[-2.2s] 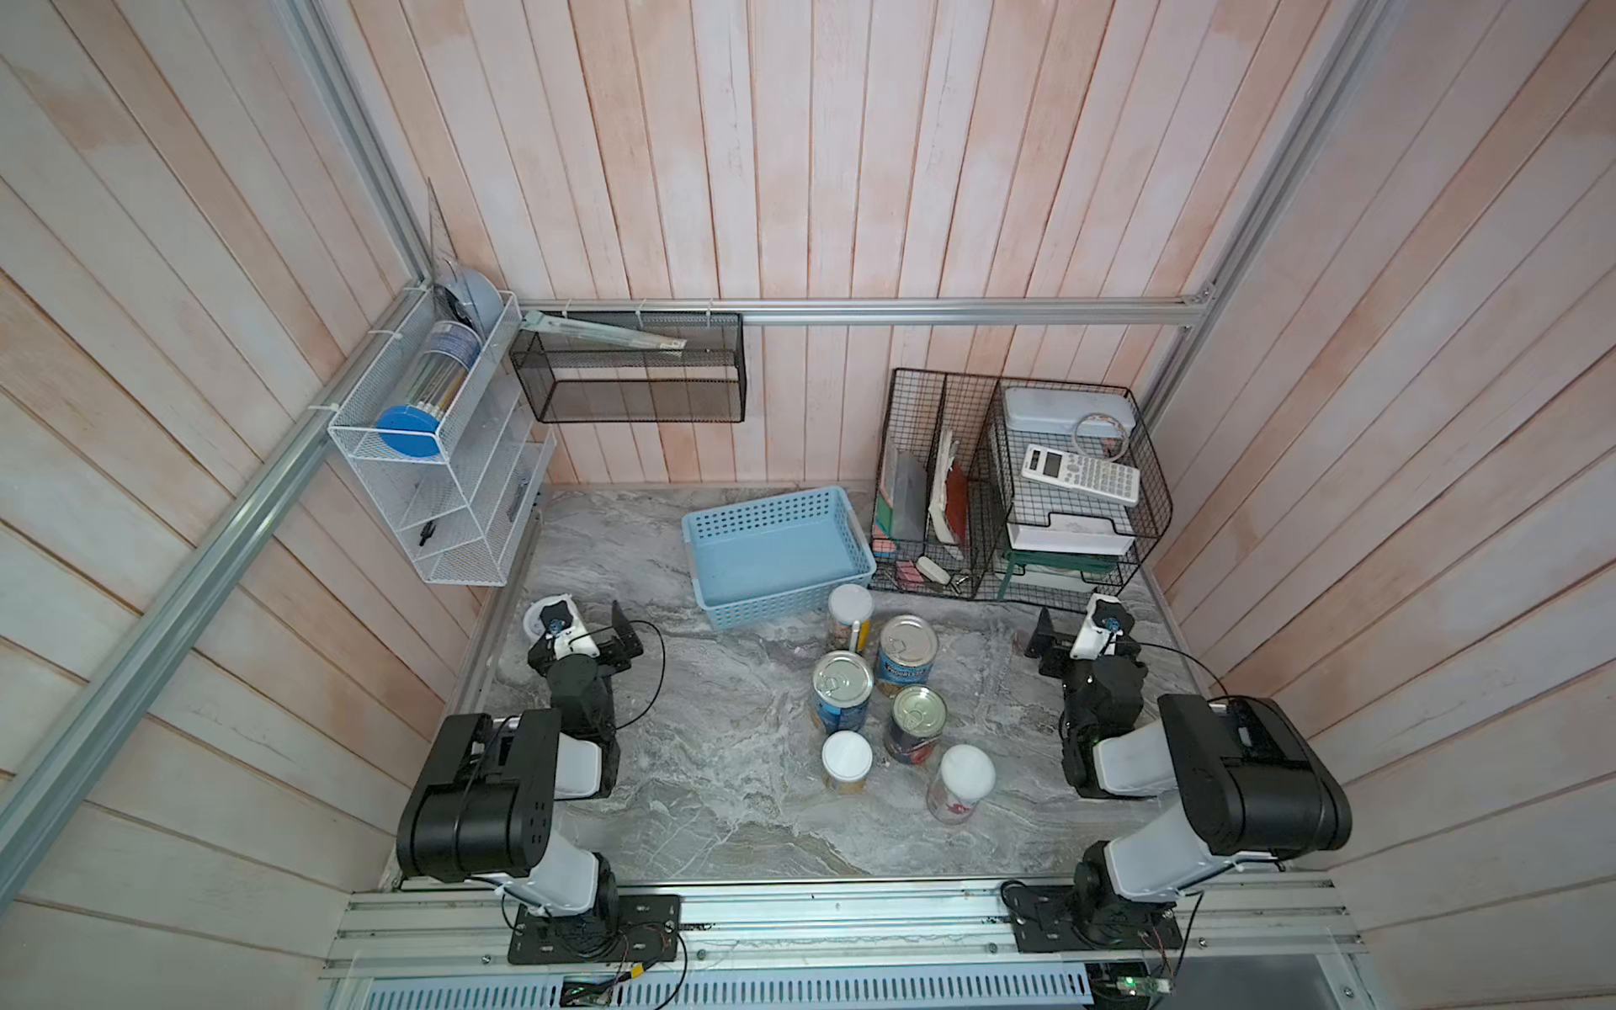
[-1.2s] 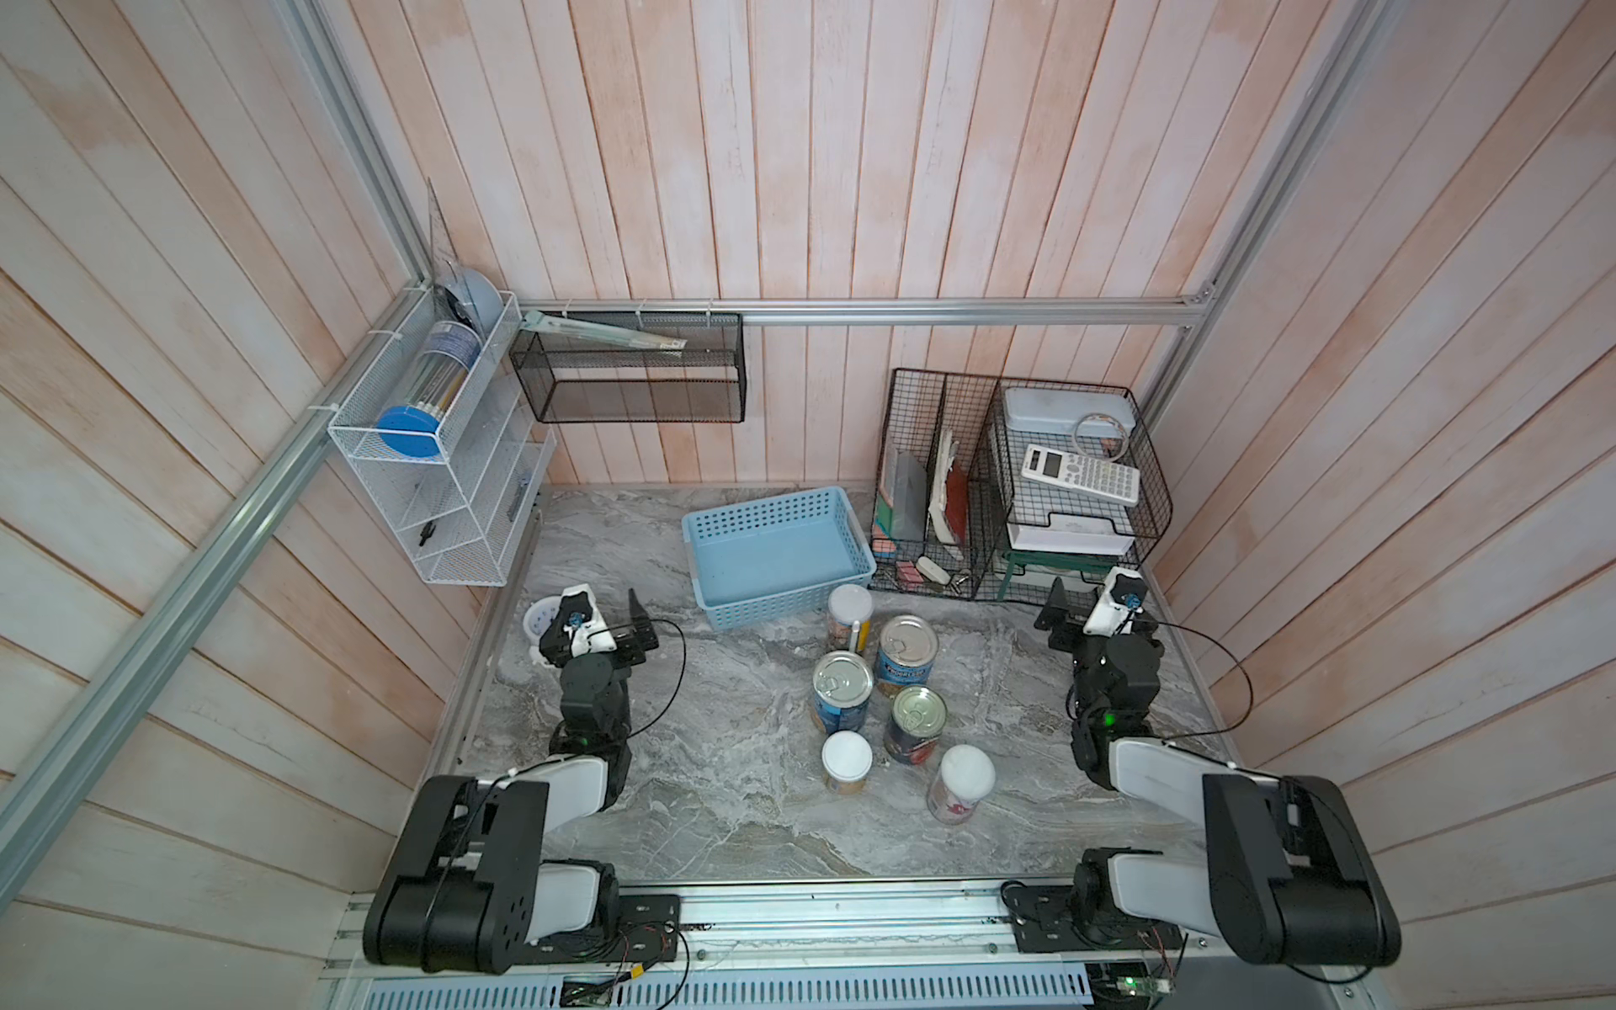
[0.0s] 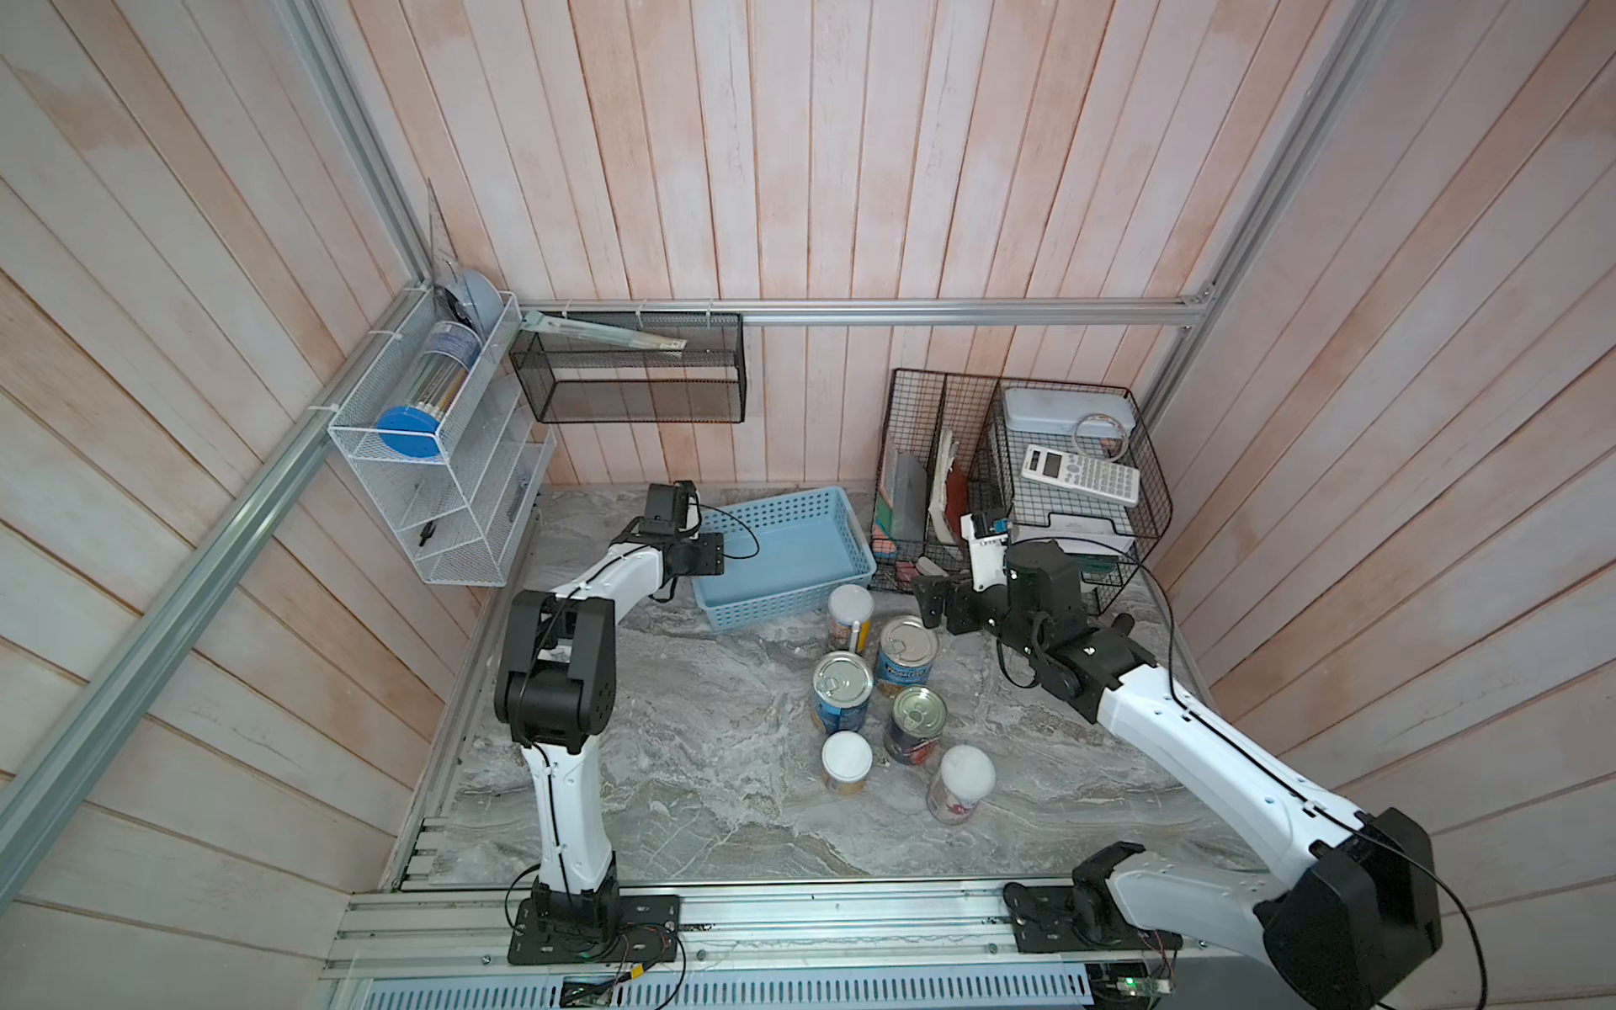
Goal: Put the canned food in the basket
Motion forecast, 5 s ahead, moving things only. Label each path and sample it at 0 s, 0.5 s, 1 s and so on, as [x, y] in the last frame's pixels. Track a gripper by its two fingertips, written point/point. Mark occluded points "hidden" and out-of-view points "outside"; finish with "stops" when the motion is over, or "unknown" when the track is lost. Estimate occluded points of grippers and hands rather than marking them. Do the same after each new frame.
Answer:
light blue plastic basket: [780, 555] [755, 570] [731, 607] [732, 625] [732, 626] [732, 626] [733, 630] [736, 643] [740, 656] [746, 680] [750, 694]
robot's left gripper: [684, 554]/[723, 553] [665, 620]/[699, 614] [684, 701]/[724, 690] [687, 714]/[729, 693] [656, 555]/[699, 540] [672, 564]/[721, 567] [674, 577]/[720, 589] [673, 610]/[703, 613] [678, 683]/[710, 676] [683, 728]/[717, 716] [660, 731]/[719, 705]
robot's right gripper: [913, 580]/[971, 569] [886, 583]/[943, 566] [872, 595]/[927, 574] [868, 602]/[922, 579] [864, 607]/[917, 584] [863, 618]/[915, 594] [858, 624]/[909, 601] [862, 638]/[912, 615] [858, 644]/[907, 618] [842, 672]/[890, 639] [838, 680]/[886, 648]

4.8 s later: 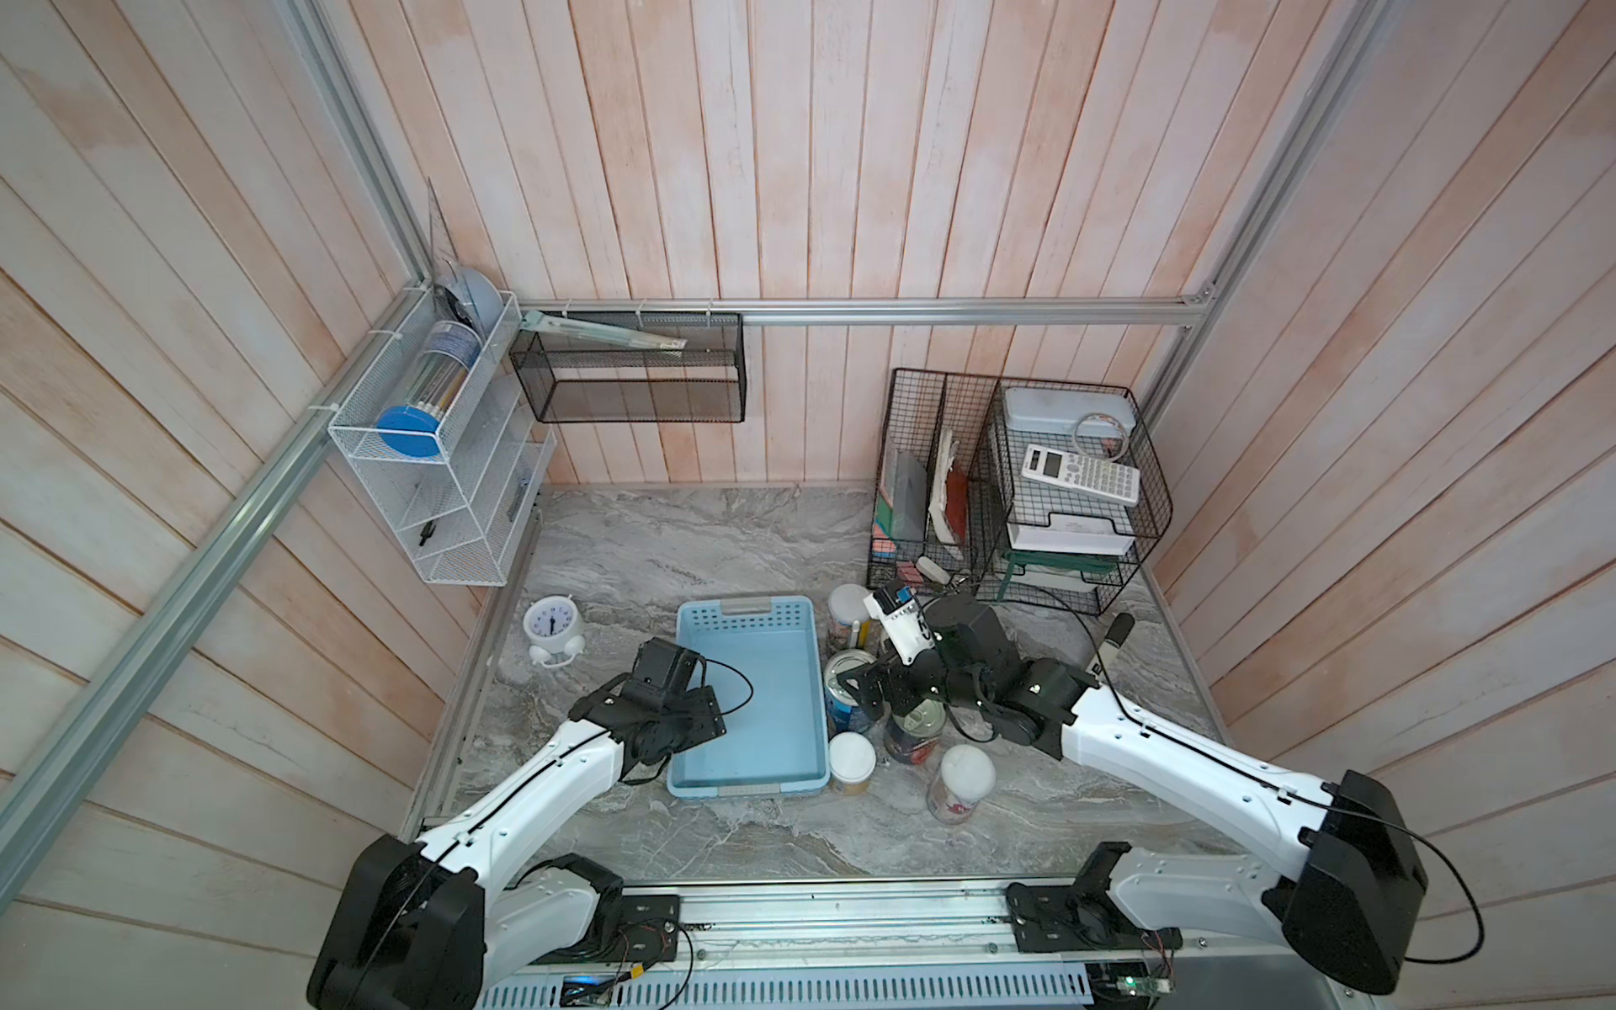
robot's left gripper: [674, 734]/[719, 716] [661, 715]/[720, 689] [711, 745]/[777, 729] [716, 753]/[780, 730] [687, 728]/[750, 701] [681, 728]/[742, 700] [683, 733]/[745, 706] [683, 737]/[745, 710] [682, 738]/[743, 711] [683, 740]/[743, 714] [667, 725]/[728, 697]

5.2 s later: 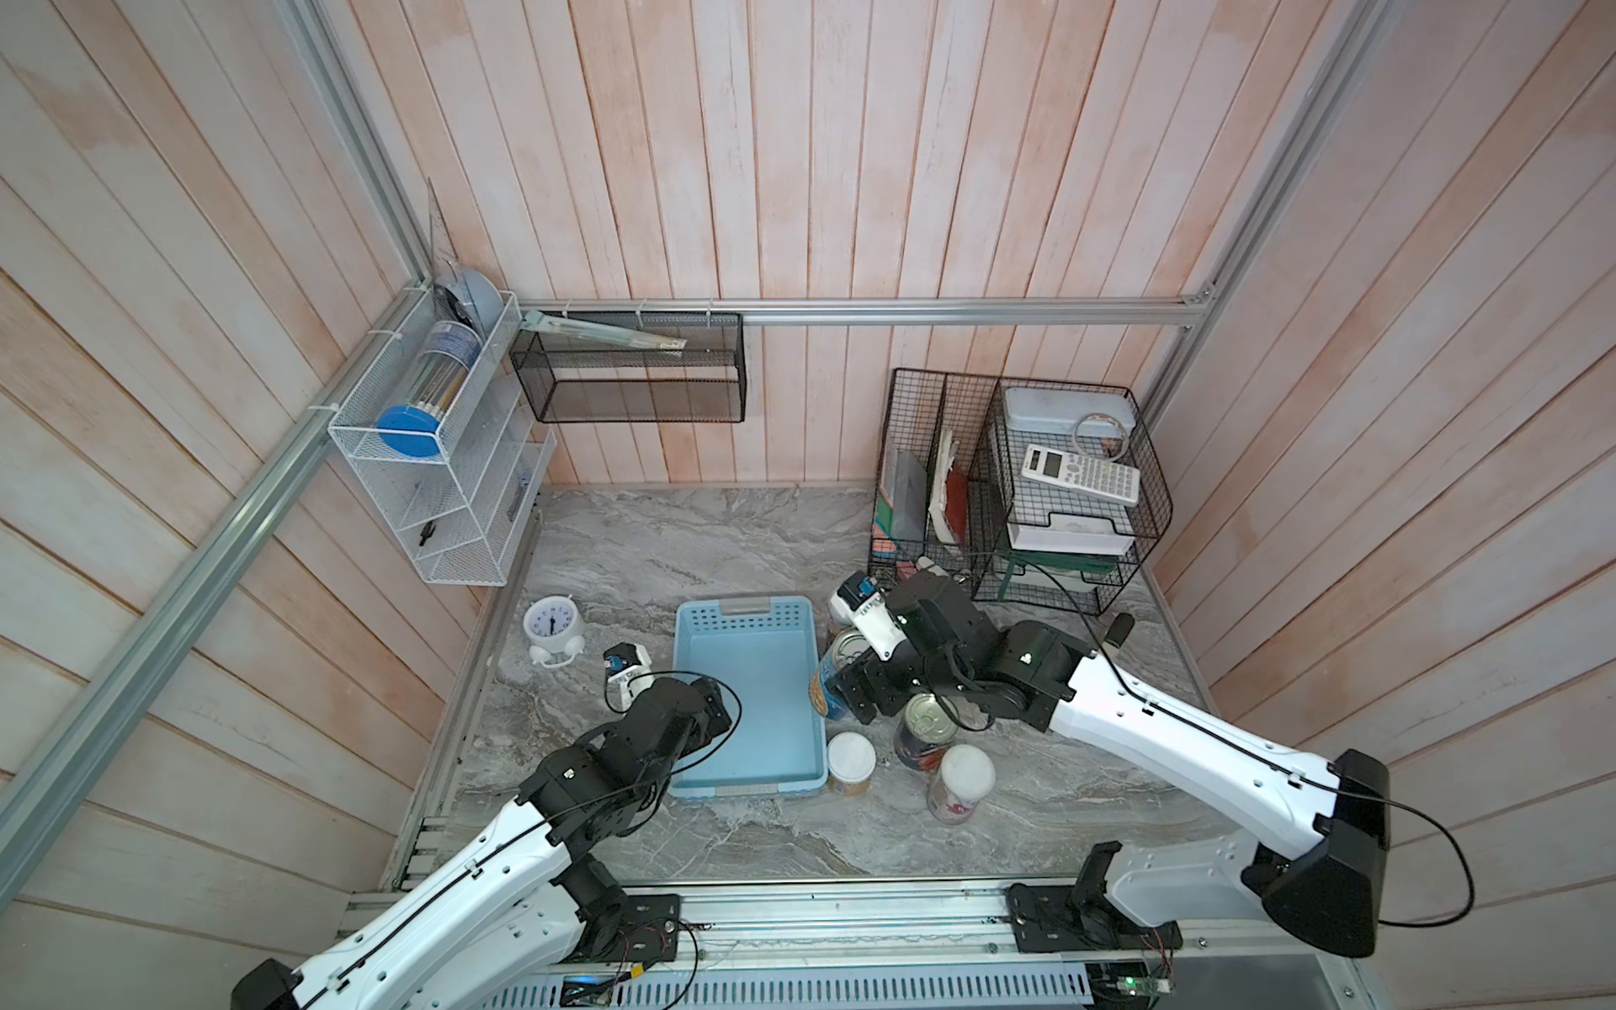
dark blue soup can: [841, 677] [790, 651] [778, 642] stops
tall yellow can with white lid: [851, 624] hidden [851, 624] [851, 624] [851, 624] [851, 624] [851, 624] [854, 627] [837, 631] [796, 656] [787, 676]
robot's left gripper: [655, 718]/[716, 688] [642, 711]/[702, 679] [646, 707]/[705, 676] [651, 714]/[710, 684] [653, 717]/[711, 688] [658, 713]/[716, 686] [658, 716]/[716, 688] [655, 715]/[714, 689] [629, 704]/[687, 672] stops
robot's right gripper: [828, 684]/[873, 643] [751, 653]/[793, 612] [760, 632]/[801, 598] [748, 630]/[789, 596] [755, 594]/[803, 556] [828, 605]/[879, 574] [829, 621]/[873, 595] [836, 625]/[874, 603] [838, 613]/[878, 585] [783, 659]/[817, 624] [771, 681]/[803, 647]

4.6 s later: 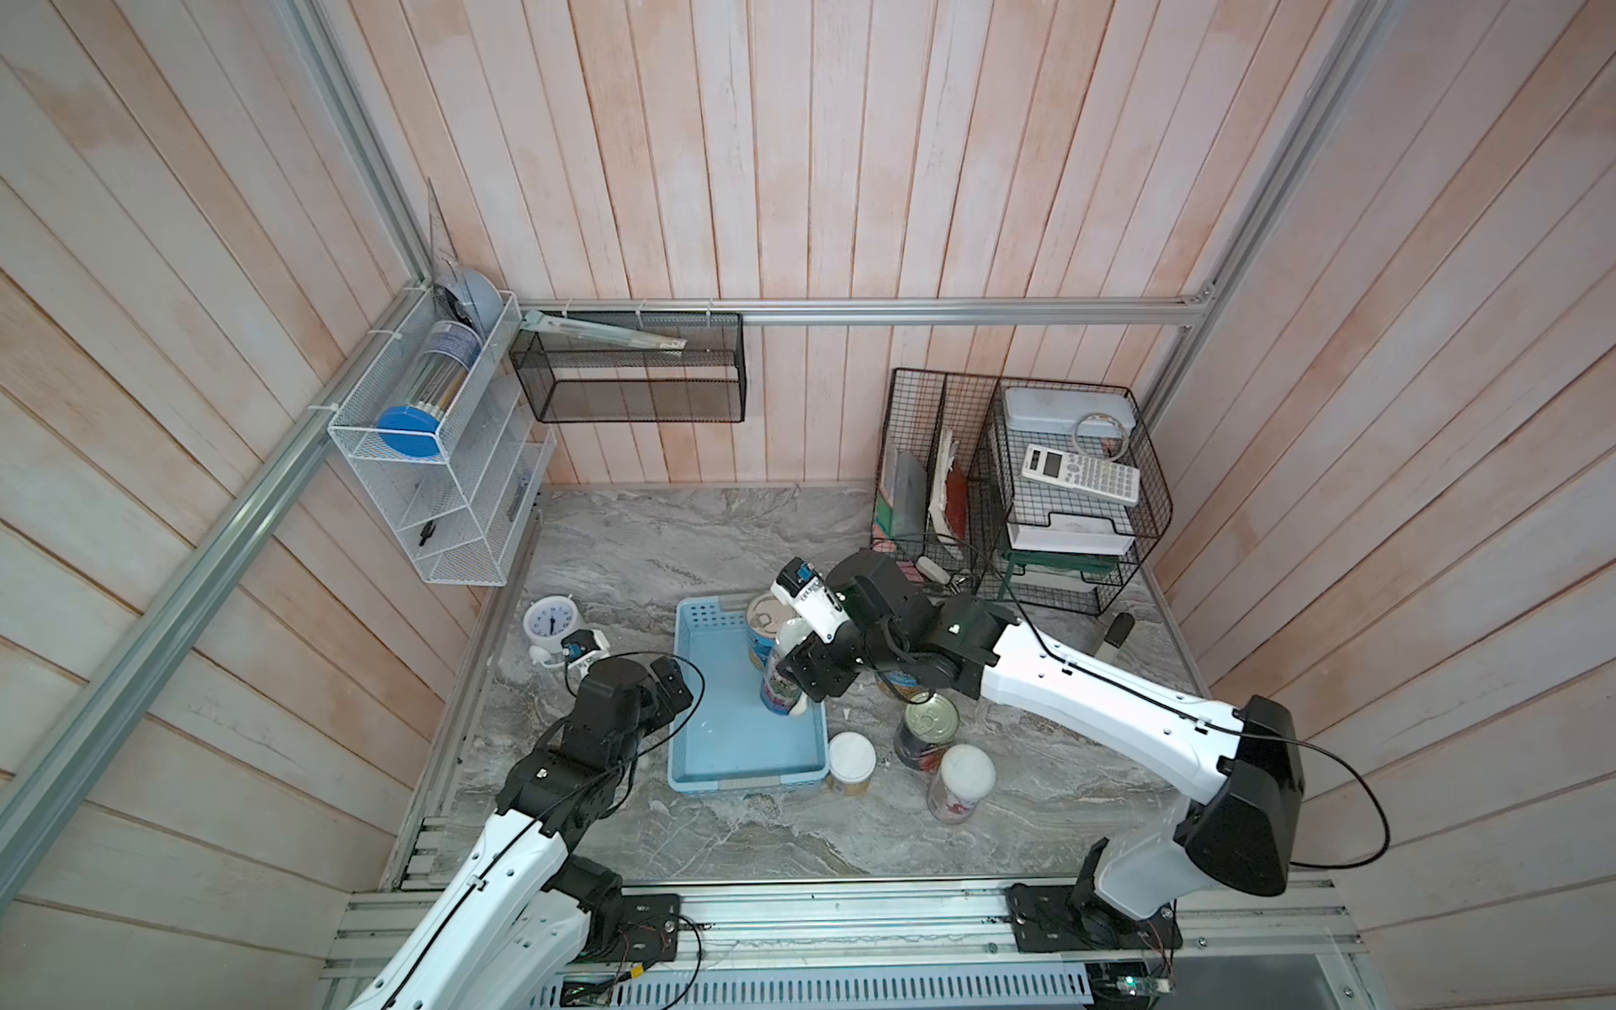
small can with white lid: [851, 763] [851, 763] [851, 763] [851, 763] [851, 763] [851, 763] [851, 763] [853, 758] [848, 739] [826, 728] [795, 742]
robot's right gripper: [780, 667]/[813, 632] [771, 682]/[803, 647] [764, 681]/[795, 646] [752, 675]/[794, 629] [839, 737]/[875, 679] [842, 787]/[866, 723] [839, 796]/[860, 734] [845, 783]/[862, 738] [848, 756]/[870, 710] [804, 742]/[825, 694] [791, 765]/[809, 719]

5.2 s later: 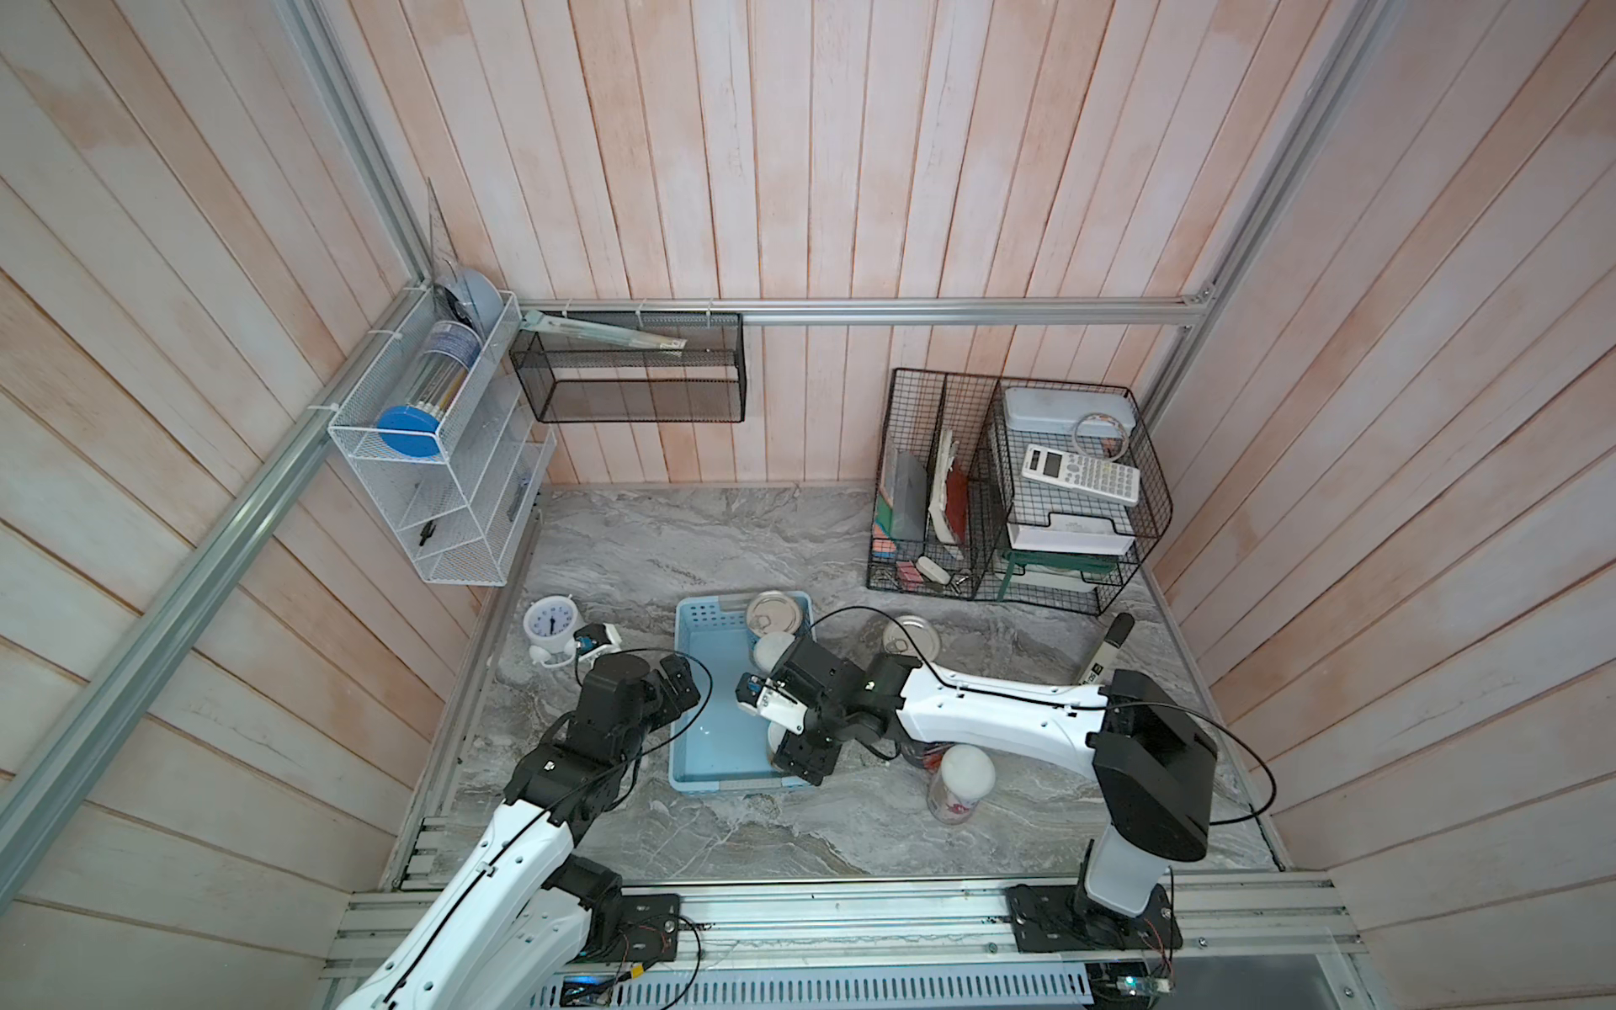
light blue and orange soup can: [904, 656] [904, 656] [904, 656] [904, 656] [904, 656] [867, 667] [853, 672] [853, 672] [853, 672] [853, 672] [839, 630]
robot's left gripper: [627, 692]/[686, 663] [643, 687]/[703, 662] [797, 647]/[865, 663] [842, 636]/[906, 657] [853, 639]/[915, 659] [842, 643]/[904, 660] [833, 649]/[895, 665] [822, 645]/[886, 662] [828, 653]/[889, 671] [833, 652]/[887, 669] [842, 598]/[902, 614]
robot's right gripper: [782, 767]/[801, 719] [793, 753]/[821, 693] [916, 611]/[977, 593] [976, 627]/[993, 627] [939, 656]/[940, 656] [887, 659]/[889, 658] [916, 637]/[917, 637] [921, 647]/[923, 646] stops

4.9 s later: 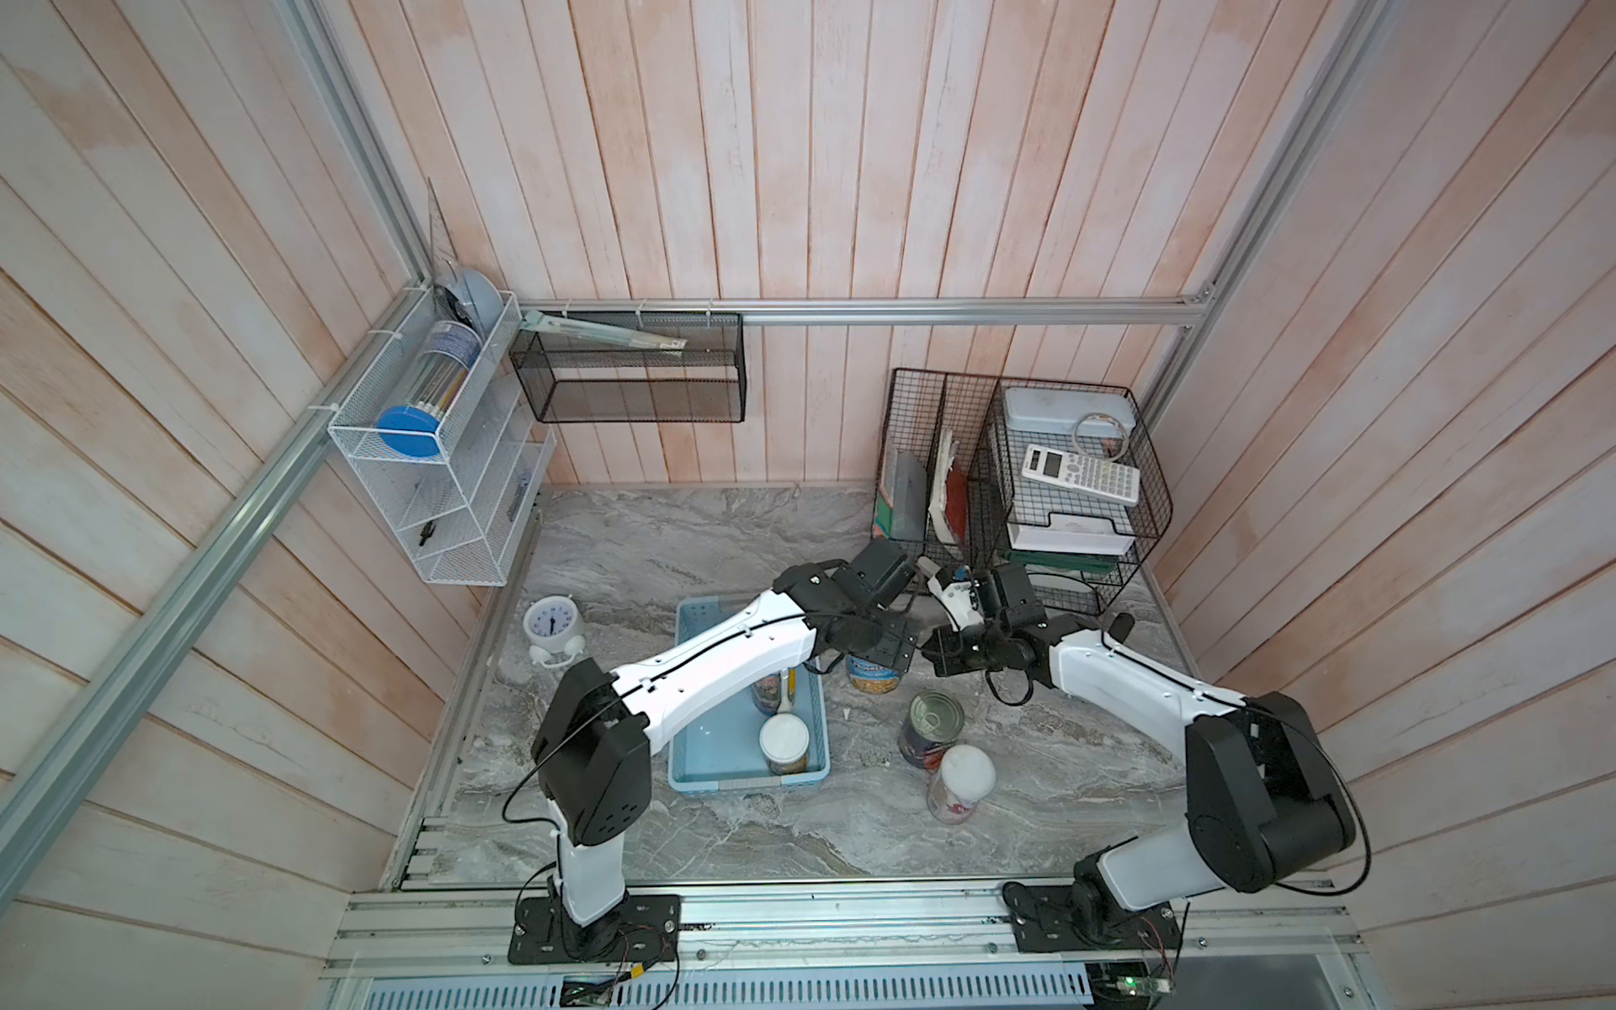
light blue and orange soup can: [879, 654] [682, 535] [707, 619] [709, 635] [710, 642] [710, 644] [710, 644] [710, 644] [710, 644] hidden [710, 644]
dark can with red label: [929, 730] [929, 730] [929, 730] [929, 730] [922, 733] [892, 738] [874, 742] [874, 742] [874, 744] [817, 666] [712, 672]
robot's left gripper: [849, 627]/[907, 646] [644, 525]/[710, 518] [672, 604]/[731, 602] [679, 623]/[735, 621] [677, 620]/[738, 616] [744, 594]/[813, 605] [837, 674]/[901, 706] [847, 713]/[908, 749] [855, 726]/[901, 754] [820, 660]/[874, 684] [681, 661]/[737, 669]
robot's right gripper: [923, 651]/[925, 651] [929, 652]/[930, 651] [939, 650]/[941, 650] [954, 681]/[956, 681] [949, 697]/[950, 697] [898, 701]/[899, 701] [938, 685]/[940, 685] [950, 690]/[952, 690] stops

